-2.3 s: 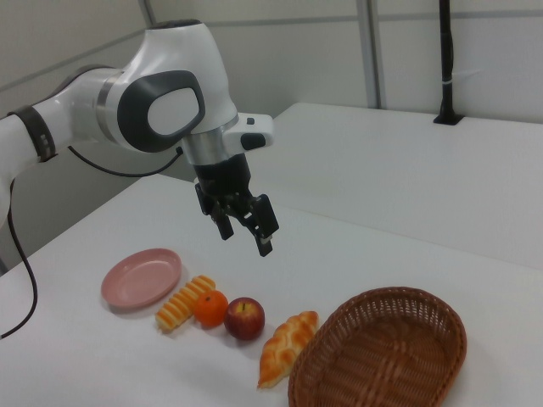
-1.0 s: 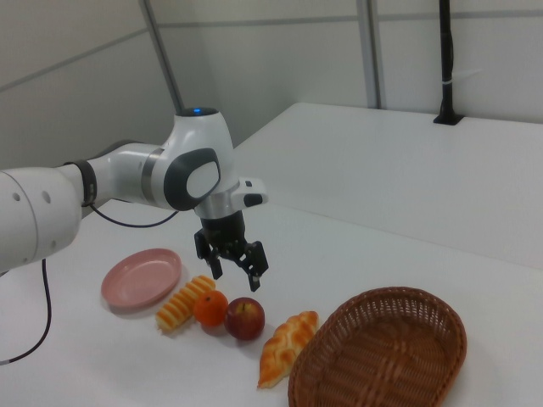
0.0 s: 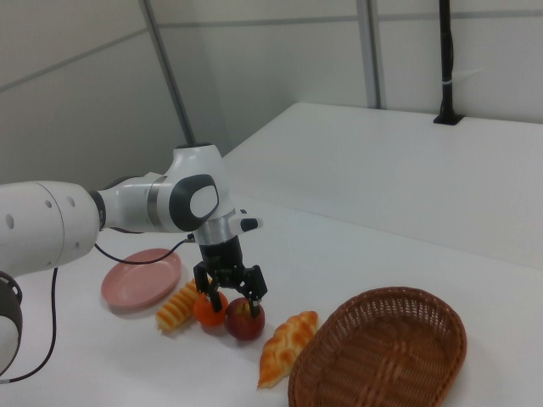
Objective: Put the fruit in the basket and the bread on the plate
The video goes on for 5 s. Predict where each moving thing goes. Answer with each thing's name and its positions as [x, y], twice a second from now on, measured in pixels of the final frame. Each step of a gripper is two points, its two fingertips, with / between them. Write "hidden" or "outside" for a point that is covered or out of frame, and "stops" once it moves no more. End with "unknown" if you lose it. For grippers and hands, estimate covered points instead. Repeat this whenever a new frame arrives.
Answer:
red apple: [244, 319] [244, 318] [243, 317] [243, 316] [260, 286] [317, 311] [347, 345] [348, 359] [346, 362] stops
gripper: [254, 315]/[219, 310] [252, 317]/[226, 315] [252, 321]/[218, 319] [254, 326]/[223, 325] [271, 297]/[240, 296] [333, 309]/[300, 300] [354, 357]/[321, 345] [345, 344]/[308, 330] [284, 328]/[247, 320] [277, 352]/[243, 344] [276, 358]/[244, 349]

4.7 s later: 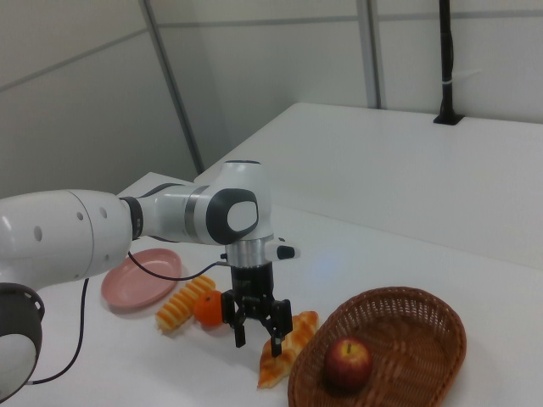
braided bread: [286, 348] [287, 348] [287, 349] [268, 327] [223, 275] [177, 276] [145, 285] [146, 293] stops
gripper: [276, 355]/[242, 347] [278, 358]/[246, 350] [285, 357]/[265, 352] [275, 346]/[271, 345] [218, 279]/[215, 279] [145, 270]/[142, 271] [138, 279]/[126, 281] [158, 269]/[131, 274] [213, 283]/[183, 284] [216, 309]/[186, 310] [222, 323]/[201, 324]

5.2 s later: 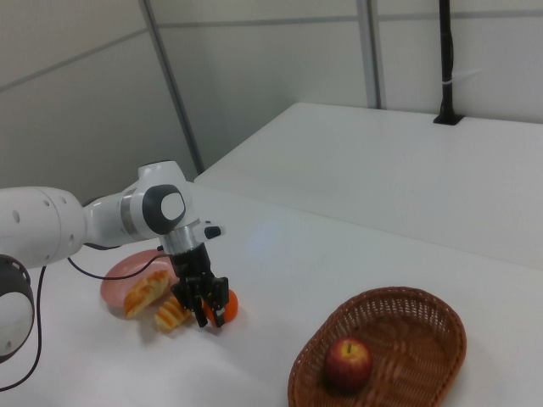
orange: [220, 306] [225, 304] [231, 303] [237, 301] [315, 313] [377, 323] [377, 327] [377, 330] stops
gripper: [221, 325]/[204, 325] [230, 315]/[198, 318] [247, 308]/[219, 309] [255, 305]/[227, 306] [341, 278]/[310, 274] [398, 333]/[364, 323] [388, 320]/[349, 308] [282, 279]/[246, 275] [224, 282]/[188, 283] [203, 291]/[167, 294] [191, 310]/[166, 309]

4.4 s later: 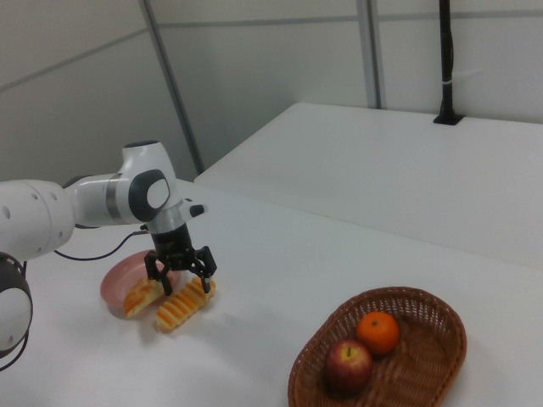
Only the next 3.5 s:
striped bread roll: [185, 304] [185, 300] [186, 296] [177, 290] [158, 282] [138, 275] [133, 273] [134, 275]
gripper: [208, 291]/[172, 293] [192, 306]/[165, 306] [183, 311]/[172, 310] [175, 286]/[170, 286] [118, 273]/[111, 274] [125, 274]/[116, 276] [139, 266]/[117, 268] [156, 237]/[129, 232]

